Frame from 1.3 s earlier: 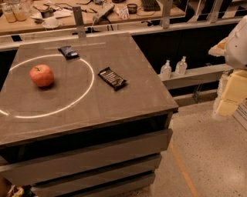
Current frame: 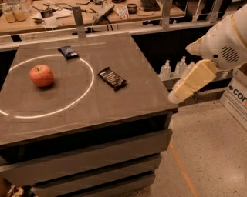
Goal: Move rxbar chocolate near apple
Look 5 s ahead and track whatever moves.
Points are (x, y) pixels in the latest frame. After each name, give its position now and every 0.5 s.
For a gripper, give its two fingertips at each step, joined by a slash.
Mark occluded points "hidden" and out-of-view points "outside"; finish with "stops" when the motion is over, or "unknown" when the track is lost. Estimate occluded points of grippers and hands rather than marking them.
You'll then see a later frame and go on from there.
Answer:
robot gripper with yellow fingers: (172, 100)/(174, 89) (150, 100)/(154, 88) (135, 97)/(140, 85) (124, 92)/(129, 81) (110, 94)/(116, 82) (101, 97)/(111, 82) (101, 94)/(110, 80) (105, 87)/(112, 76) (107, 84)/(112, 77) stops

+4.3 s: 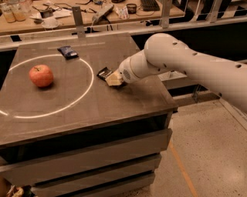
black chocolate rxbar: (111, 78) (111, 78) (99, 71) (79, 61) (54, 54) (56, 56) (59, 60) (62, 66) (65, 70) (65, 76) (68, 82)
robot gripper with yellow fingers: (108, 83)/(112, 77) (108, 83)/(112, 77) (97, 77)/(101, 69) (78, 67)/(81, 58) (54, 60)/(57, 47) (56, 61)/(59, 50) (59, 66)/(62, 55) (62, 71)/(65, 61) (65, 76)/(68, 65) (65, 80)/(68, 69) (62, 85)/(70, 65)

